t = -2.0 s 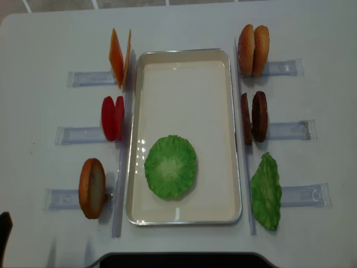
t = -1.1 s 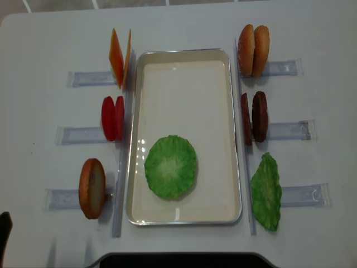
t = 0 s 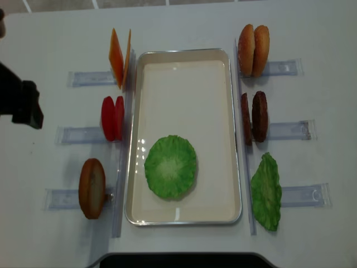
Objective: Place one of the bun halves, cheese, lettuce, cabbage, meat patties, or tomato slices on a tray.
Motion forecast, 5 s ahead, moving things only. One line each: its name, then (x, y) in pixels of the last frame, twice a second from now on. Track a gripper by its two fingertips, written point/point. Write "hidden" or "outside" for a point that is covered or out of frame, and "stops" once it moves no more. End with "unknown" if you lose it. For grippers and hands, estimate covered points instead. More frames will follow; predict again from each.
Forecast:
red tomato slice: (119, 118) (119, 118) (119, 118) (119, 118) (119, 118) (119, 118) (119, 118) (119, 118) (120, 116) (123, 105) (155, 135)
black robot gripper: (2, 125)/(40, 128) (28, 103)/(64, 106) (50, 97)/(87, 94) (87, 98)/(124, 98) (104, 106)/(138, 107) (109, 110)/(142, 111) (110, 113)/(141, 115) (111, 116)/(132, 118) (117, 116)/(121, 117) (117, 105)/(121, 106) (146, 140)/(150, 139)

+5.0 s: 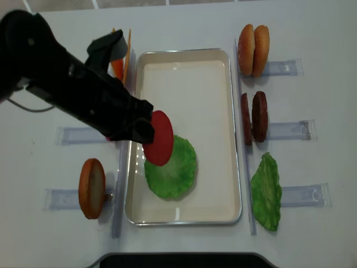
red tomato slice: (158, 138) (173, 154) (172, 158) (171, 162) (171, 166) stops
black robot gripper: (149, 143)/(153, 141) (164, 159)/(168, 157) (159, 153)/(165, 152) (155, 148)/(162, 147) (151, 142)/(160, 142) (101, 140)/(121, 141) (51, 138)/(82, 140) (10, 146)/(49, 148) (3, 193)/(38, 191) (0, 211)/(18, 209) (0, 212)/(7, 211)

